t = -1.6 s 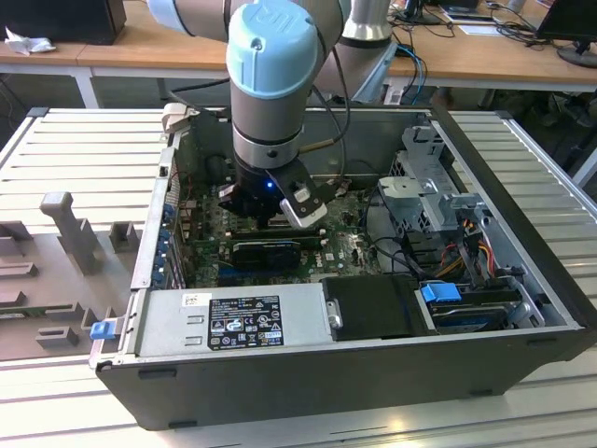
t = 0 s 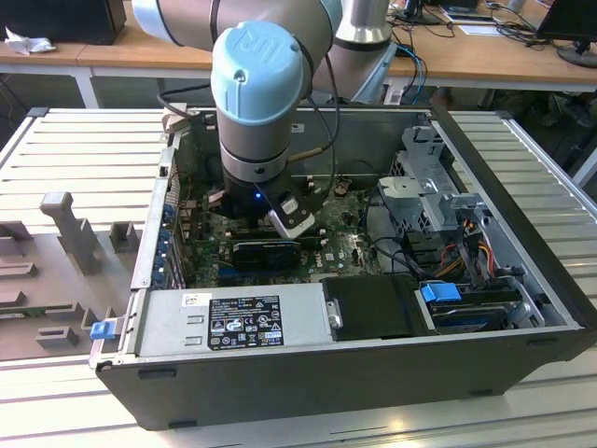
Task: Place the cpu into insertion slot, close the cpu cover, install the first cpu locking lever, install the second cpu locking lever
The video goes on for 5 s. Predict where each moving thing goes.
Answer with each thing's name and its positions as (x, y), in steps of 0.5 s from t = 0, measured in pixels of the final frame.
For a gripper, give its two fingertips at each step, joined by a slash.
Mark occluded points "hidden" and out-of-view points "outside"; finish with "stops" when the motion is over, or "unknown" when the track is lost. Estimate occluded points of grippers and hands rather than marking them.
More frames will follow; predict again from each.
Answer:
gripper: (253, 225)/(253, 225) (253, 215)/(252, 215) (252, 205)/(252, 205) (263, 204)/(263, 204) (278, 204)/(278, 204) (279, 211)/(279, 211) (273, 218)/(273, 218) (268, 221)/(268, 221) (262, 225)/(261, 225) (258, 230)/(258, 230) (256, 228)/(255, 228)

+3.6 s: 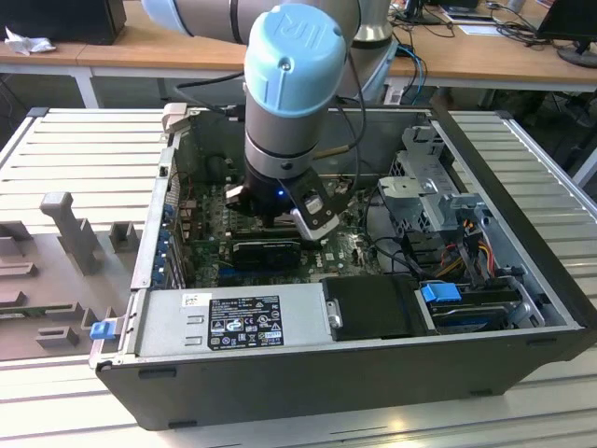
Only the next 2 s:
gripper: (268, 222)/(268, 222) (260, 226)/(260, 226) (258, 231)/(257, 231) (255, 227)/(254, 227) (253, 225)/(253, 225)

